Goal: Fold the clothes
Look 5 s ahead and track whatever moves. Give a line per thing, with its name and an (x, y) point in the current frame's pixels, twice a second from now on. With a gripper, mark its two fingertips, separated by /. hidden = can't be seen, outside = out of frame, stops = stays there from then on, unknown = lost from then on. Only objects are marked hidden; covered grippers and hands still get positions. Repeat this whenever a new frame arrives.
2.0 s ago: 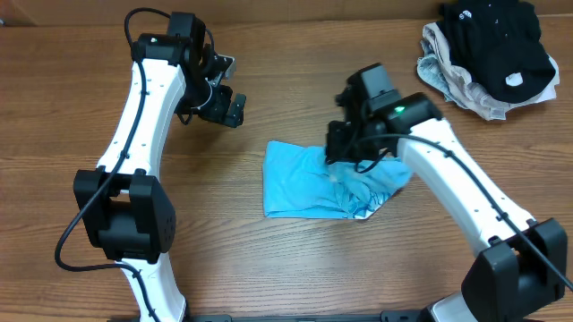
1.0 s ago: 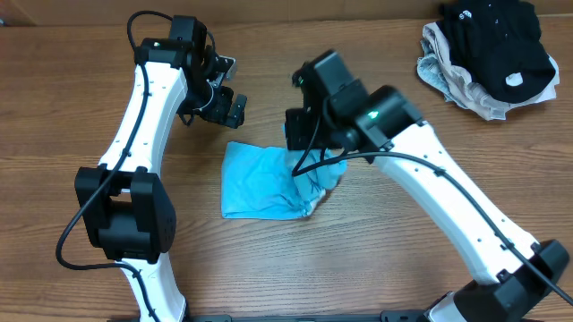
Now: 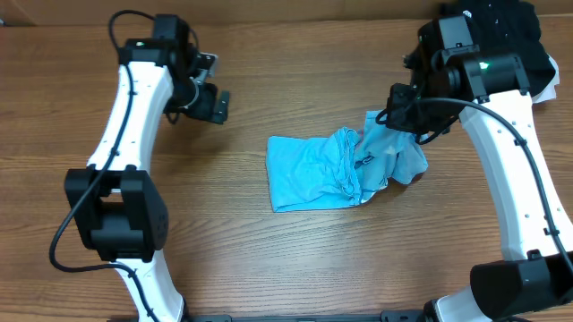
light blue printed t-shirt: (343, 166) (323, 170) (314, 174) (313, 173) (313, 173) (313, 173) (312, 173) (307, 175) (298, 176) stops
robot's left gripper: (183, 109)/(223, 115) (165, 108)/(206, 111) (165, 107)/(206, 110) (165, 105)/(206, 108) (165, 102)/(206, 105) (164, 104)/(205, 107) (164, 103)/(205, 106) (164, 100)/(205, 103) (164, 99)/(205, 102) stops
robot's right gripper: (389, 123)/(389, 123) (293, 148)/(293, 148) (273, 172)/(294, 167) (338, 151)/(363, 155) (345, 158)/(371, 164) (357, 163)/(358, 163) (345, 155)/(345, 156) (280, 134)/(280, 134) (253, 117)/(253, 117) (256, 146)/(296, 138) (271, 175)/(288, 176)

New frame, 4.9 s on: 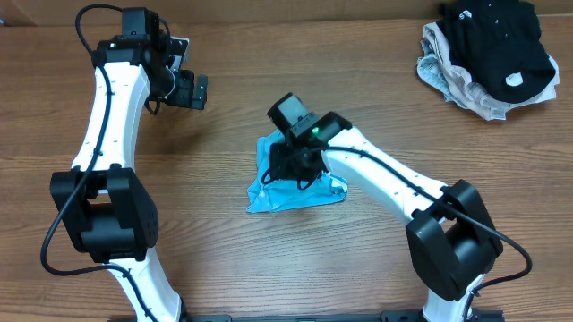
light blue printed t-shirt: (295, 175) (296, 170) (294, 173) (292, 182) (292, 182) (291, 182) (280, 191) (283, 195) stops
robot's left gripper: (164, 95)/(205, 98) (164, 94)/(205, 98) (163, 93)/(204, 97) (163, 90)/(204, 94) (163, 89)/(204, 93) (163, 88)/(204, 92) (163, 85)/(204, 89) (163, 85)/(204, 89) (163, 85)/(204, 89) (154, 84)/(196, 88) (102, 92)/(146, 84)
robot's right gripper: (272, 174)/(289, 175) (272, 180)/(273, 180) (268, 232)/(274, 230) (259, 170)/(286, 166) (278, 161)/(297, 161) (284, 181)/(285, 181) (246, 242)/(258, 237) (262, 153)/(284, 149) (261, 161)/(282, 157) (265, 161)/(266, 161) (228, 175)/(229, 175)

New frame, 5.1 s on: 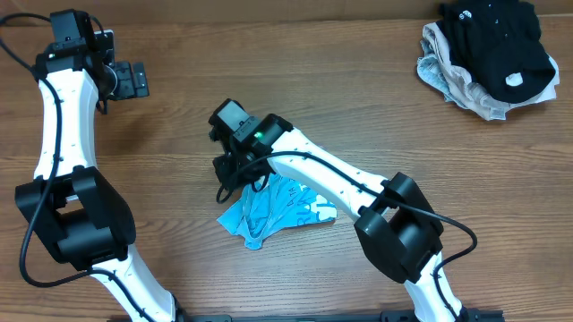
light blue printed t-shirt: (283, 195) (283, 194) (284, 194) (290, 191) (337, 169) (374, 151) (374, 152) (373, 152) (409, 118) (453, 76) (497, 34)
robot's left gripper: (99, 93)/(143, 85) (104, 95)/(147, 86) (106, 95)/(149, 86) (108, 95)/(150, 86) (109, 95)/(151, 86) (109, 95)/(151, 86) (109, 95)/(151, 86) (109, 95)/(151, 86) (112, 95)/(154, 87) (120, 105)/(160, 97) (120, 105)/(160, 97)
robot's right gripper: (225, 183)/(232, 180) (299, 150)/(332, 148) (312, 187)/(340, 185) (324, 175)/(352, 179) (409, 136)/(440, 148) (337, 115)/(373, 116) (329, 148)/(364, 150) (332, 154)/(368, 155) (361, 157)/(364, 157) (412, 86)/(415, 86) outside/(530, 0)

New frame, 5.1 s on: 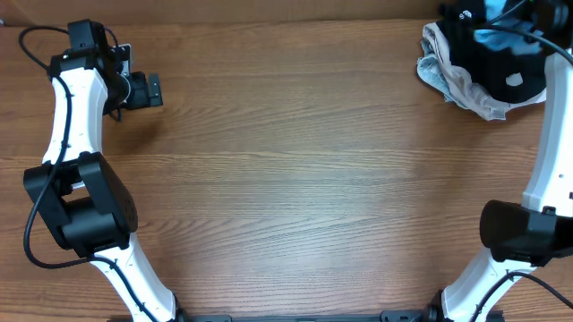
light blue printed t-shirt: (506, 25) (533, 23) (524, 31) (512, 32) (506, 31) (499, 31) stops
robot's right gripper: outside outside outside (482, 16)/(525, 12) outside outside (483, 51)/(552, 51) (481, 32)/(554, 27) (439, 136)/(500, 127) (407, 183)/(456, 173) (403, 187)/(452, 177)

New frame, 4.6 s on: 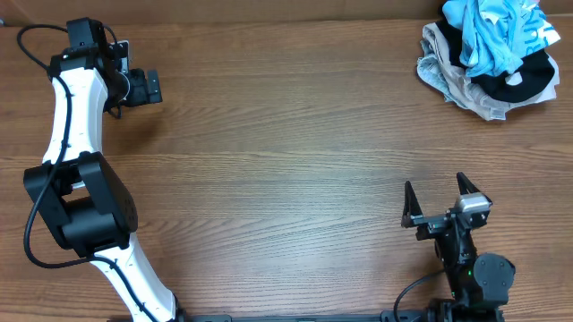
robot's left gripper: (119, 102)/(159, 93) (119, 102)/(159, 93) (119, 102)/(159, 93) (119, 102)/(159, 93) (133, 49)/(186, 50) (74, 32)/(145, 35) (127, 130)/(184, 136) (141, 173)/(193, 176) (149, 188)/(197, 188) stops

